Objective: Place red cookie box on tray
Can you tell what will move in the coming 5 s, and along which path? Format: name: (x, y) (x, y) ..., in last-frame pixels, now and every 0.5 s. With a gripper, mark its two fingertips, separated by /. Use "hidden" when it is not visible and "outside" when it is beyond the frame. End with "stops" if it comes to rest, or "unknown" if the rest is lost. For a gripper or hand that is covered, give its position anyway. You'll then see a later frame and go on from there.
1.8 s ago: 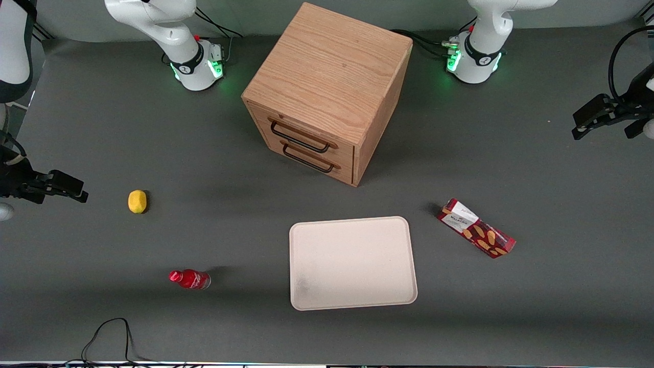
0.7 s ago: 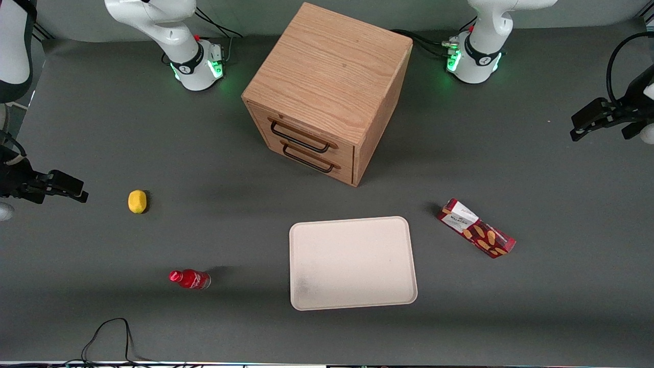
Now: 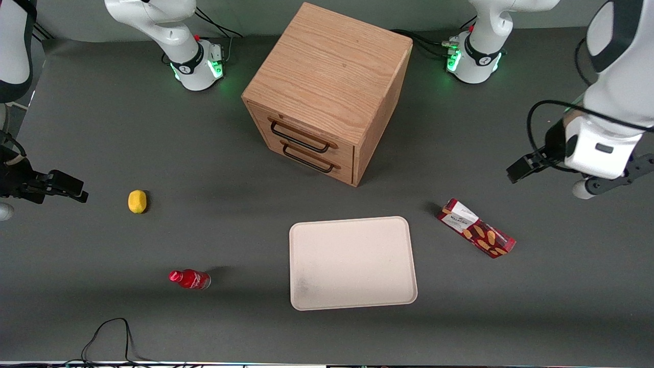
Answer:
red cookie box: (477, 228) (477, 228) (477, 228) (477, 228) (477, 228) (477, 228) (477, 227) (478, 227) (480, 225) (502, 214) (532, 188)
gripper: (513, 179)/(549, 163) (512, 192)/(534, 162) (509, 195)/(527, 164) (494, 212)/(508, 183) (481, 218)/(493, 193) (473, 231)/(483, 207) (470, 235)/(479, 212) (474, 230)/(477, 220) (479, 224)/(479, 223) (500, 212)/(500, 211) (529, 187)/(529, 186)

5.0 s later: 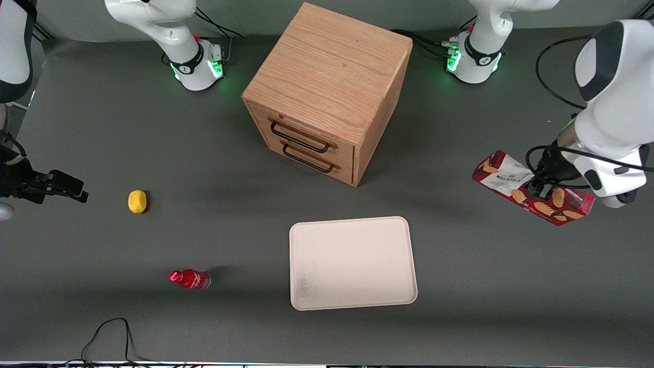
red cookie box: (532, 188) (501, 199) (469, 210) (448, 220) (427, 230) (409, 244) (404, 253) stops
gripper: (529, 187)/(529, 186) (519, 188)/(520, 187) (466, 208)/(468, 208) (435, 214)/(436, 214) (422, 221)/(424, 221) (408, 244)/(409, 244) (404, 253)/(405, 253) (403, 255)/(404, 255) (395, 256)/(411, 253) (393, 253)/(424, 248) (416, 225)/(453, 217)

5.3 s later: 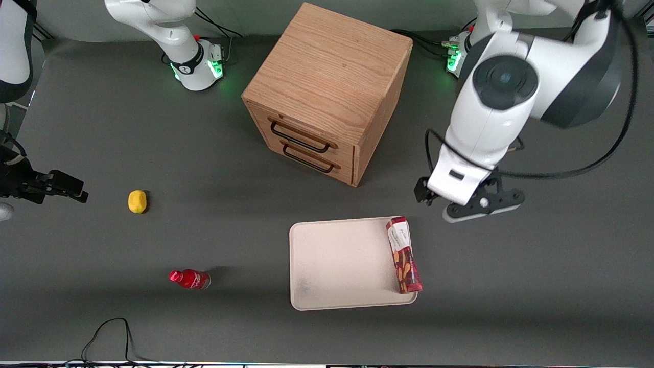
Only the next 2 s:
gripper: (429, 202)/(469, 193) (467, 179)/(513, 173) (552, 168)/(601, 169) (568, 161)/(617, 162) (574, 155)/(624, 156)

